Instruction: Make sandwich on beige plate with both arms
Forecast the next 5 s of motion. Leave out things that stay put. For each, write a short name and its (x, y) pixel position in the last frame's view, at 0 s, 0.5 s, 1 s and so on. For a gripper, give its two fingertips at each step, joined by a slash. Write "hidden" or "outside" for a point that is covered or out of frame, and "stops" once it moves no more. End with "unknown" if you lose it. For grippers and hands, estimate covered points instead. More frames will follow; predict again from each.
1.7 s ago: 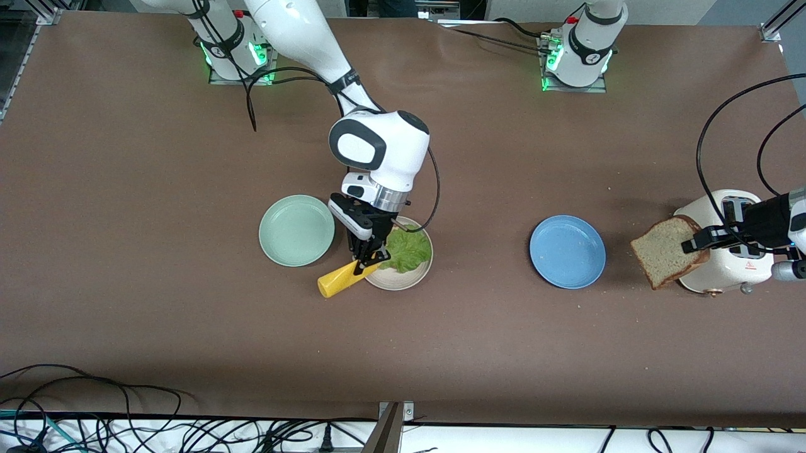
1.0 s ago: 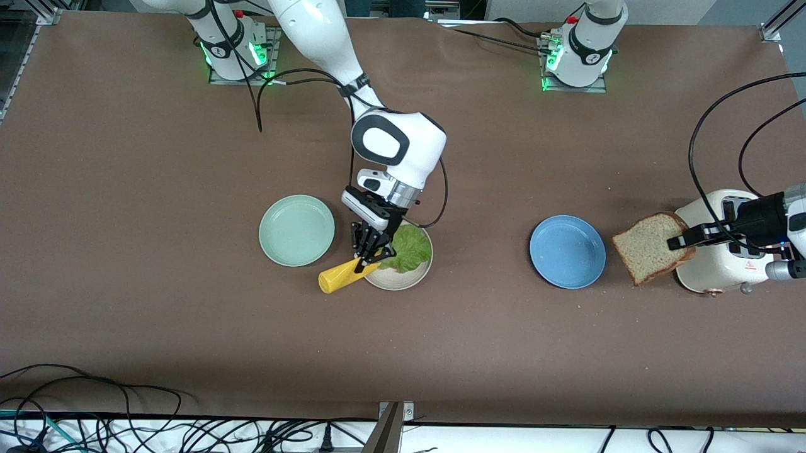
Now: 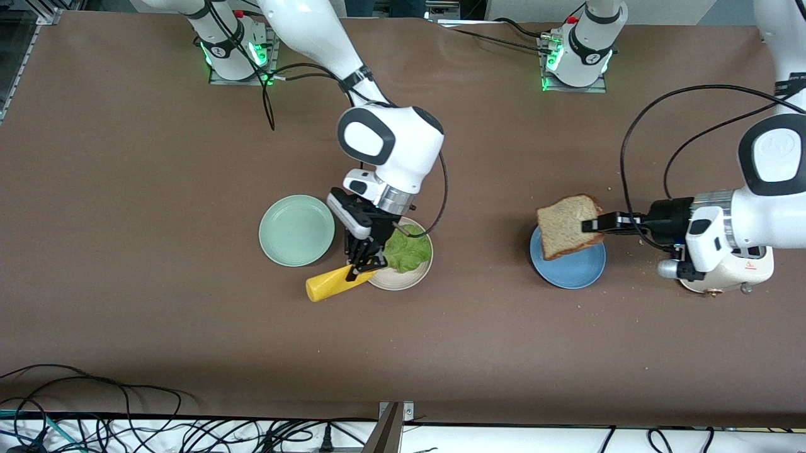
yellow mustard bottle: (336, 283) (302, 276) (267, 268) (241, 262) (203, 251) (188, 231) (174, 211) (178, 201) (195, 203) (205, 212) (210, 220)
slice of bread: (570, 226) (505, 220) (440, 214) (409, 229) (392, 238) stops
robot's left gripper: (583, 226)/(585, 227) (523, 217)/(525, 218) (453, 219)/(455, 219) (421, 233)/(422, 233) (406, 242)/(407, 241) (401, 239)/(403, 239) (403, 240)/(405, 241) (404, 239)/(413, 243) (407, 241)/(417, 246) (416, 248)/(426, 253) (430, 257)/(445, 261)
robot's right gripper: (348, 279)/(349, 280) (318, 276)/(319, 277) (274, 270)/(274, 271) (246, 262)/(246, 264) (207, 251)/(207, 253) (186, 233)/(186, 234) (166, 206)/(166, 207) (177, 199)/(177, 200) (199, 199)/(199, 200) (202, 212)/(202, 213) (213, 220)/(213, 222)

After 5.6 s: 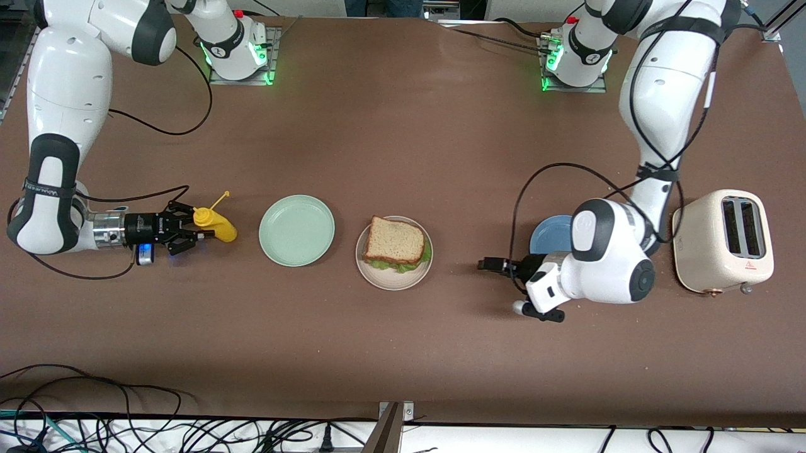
robot's left gripper: (481, 264)/(507, 272) (541, 257)/(575, 269) (578, 254)/(615, 266) (622, 249)/(663, 259) (665, 241)/(704, 260) (675, 231)/(720, 247) (682, 190)/(732, 203) (657, 168)/(708, 177) (672, 160)/(726, 168) (682, 159)/(734, 168) (693, 160)/(745, 168)
robot's right gripper: (214, 219)/(214, 231) (197, 213)/(200, 244) (159, 209)/(167, 238) (117, 194)/(131, 221) (76, 164)/(101, 187) (52, 134)/(88, 153) (51, 133)/(97, 148) (41, 131)/(91, 145) (46, 127)/(95, 142) (52, 121)/(100, 135) (59, 121)/(108, 134)

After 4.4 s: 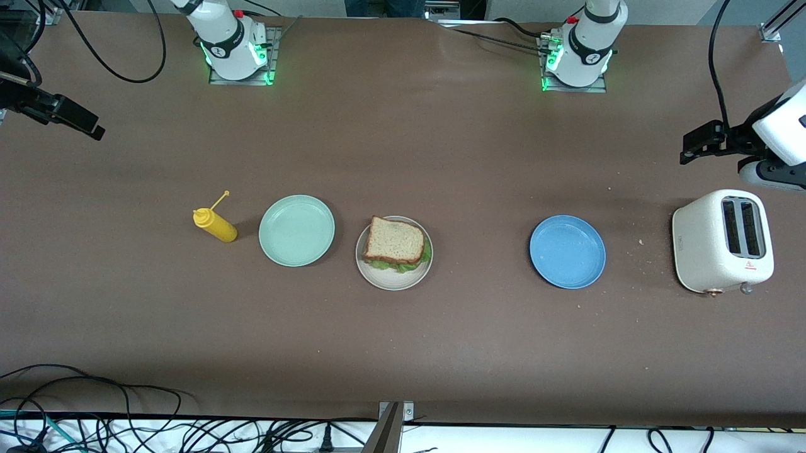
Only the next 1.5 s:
robot's right gripper: (51, 121)/(99, 135) (58, 121)/(107, 134) (66, 122)/(115, 133) (67, 122)/(117, 133)

